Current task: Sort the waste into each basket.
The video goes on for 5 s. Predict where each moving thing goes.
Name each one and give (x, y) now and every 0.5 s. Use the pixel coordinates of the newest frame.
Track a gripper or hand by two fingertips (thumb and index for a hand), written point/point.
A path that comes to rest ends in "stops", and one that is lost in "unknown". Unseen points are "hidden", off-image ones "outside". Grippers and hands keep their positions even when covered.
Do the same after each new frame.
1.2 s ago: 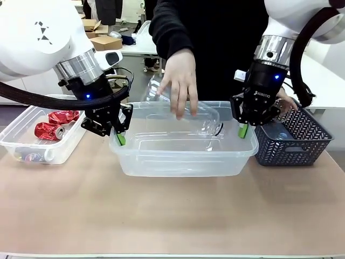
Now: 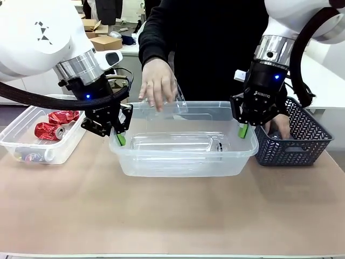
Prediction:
clear plastic bin: (184, 140) (184, 140) (184, 140) (184, 140) (184, 140) (184, 140) (184, 140) (184, 109) (182, 101) (182, 105) (183, 104)
clear bottle with black neck ring: (177, 144) (177, 144) (177, 144) (177, 144) (177, 145) (178, 145) (178, 145) (177, 119) (174, 110) stops
clear plastic cup: (168, 103) (167, 115) (167, 128) (156, 131) (148, 132) (149, 133) (149, 133) (152, 102) (152, 95) (154, 98) (154, 97)
water bottle with blue cap and pink label: (275, 131) (239, 98) (202, 65) (195, 104) (196, 138) (196, 138) (197, 138) (196, 108) (191, 100) stops
hand on the left: (174, 94)/(171, 102) (183, 69)/(185, 79) (191, 44)/(200, 57) (194, 50)/(203, 59) (190, 68)/(198, 75) (169, 82)/(177, 94) (135, 81)/(143, 102) (137, 78)/(143, 97) (136, 76)/(140, 95) stops
hand on the right: (267, 131)/(284, 139) (253, 101)/(266, 108) (239, 71)/(248, 78) (238, 67)/(240, 80) (227, 73)/(224, 86) (213, 78)/(212, 90) (224, 75)/(229, 100) (225, 75)/(224, 105) (221, 76)/(220, 100) stops
robot's left gripper: (124, 143)/(123, 143) (124, 143)/(123, 143) (124, 143)/(123, 143) (124, 143)/(123, 143) (124, 143)/(123, 143) (124, 143)/(123, 143) (124, 143)/(123, 144) (129, 113)/(128, 113) (133, 102)/(133, 102) (137, 108)/(136, 108) (137, 107)/(136, 107)
robot's right gripper: (243, 138)/(242, 138) (243, 138)/(242, 138) (243, 138)/(242, 138) (243, 138)/(242, 138) (243, 138)/(242, 138) (243, 138)/(242, 138) (243, 138)/(242, 138) (238, 109)/(237, 108) (231, 99)/(230, 98) (229, 104)/(228, 103) (229, 103)/(228, 103)

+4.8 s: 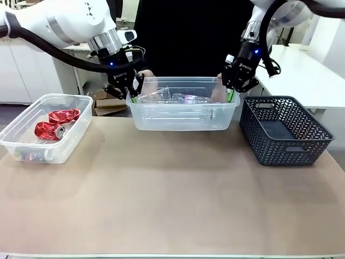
clear plastic bin: (183, 104) (182, 104) (184, 107) (184, 107) (183, 107) (180, 108) (179, 108) (179, 106) (167, 105) (143, 111) (128, 119)
clear bottle with black neck ring: (176, 111) (175, 111) (176, 114) (177, 115) (176, 115) (174, 116) (172, 116) (172, 114) (165, 112) (151, 114) (131, 120)
clear plastic cup: (155, 97) (154, 97) (156, 100) (156, 101) (155, 101) (153, 102) (152, 103) (152, 101) (146, 100) (133, 102) (124, 106)
water bottle with blue cap and pink label: (192, 101) (192, 101) (193, 105) (192, 106) (191, 106) (189, 107) (188, 108) (187, 105) (171, 106) (135, 116) (127, 123)
hand on the left: (138, 74)/(142, 96) (137, 74)/(142, 96) (140, 77)/(145, 98) (140, 79)/(145, 98) (139, 80)/(144, 99) (137, 82)/(142, 100) (137, 83)/(141, 101) (137, 81)/(141, 99) (136, 79)/(137, 95) (137, 83)/(131, 88) outside
hand on the right: (219, 76)/(220, 100) (218, 76)/(220, 100) (219, 79)/(219, 103) (219, 80)/(217, 104) (217, 79)/(216, 104) (214, 80)/(213, 104) (213, 80)/(212, 104) (213, 78)/(211, 102) (203, 79)/(202, 104) (181, 88)/(182, 115) (194, 96)/(195, 116)
robot's left gripper: (137, 107)/(136, 107) (143, 104)/(129, 108) (147, 90)/(124, 95) (146, 84)/(120, 90) (147, 89)/(121, 95) (147, 86)/(121, 92) (147, 86)/(120, 92) (130, 107)/(99, 112) (127, 114)/(95, 118) (94, 67)/(74, 94) outside/(30, 30)
robot's right gripper: (229, 103)/(228, 103) (235, 105)/(223, 100) (244, 88)/(228, 83) (249, 95)/(225, 88) (251, 99)/(226, 92) (250, 98)/(226, 92) (256, 93)/(230, 86) (298, 126)/(269, 115) (308, 139)/(277, 129) (325, 113)/(308, 82) outside

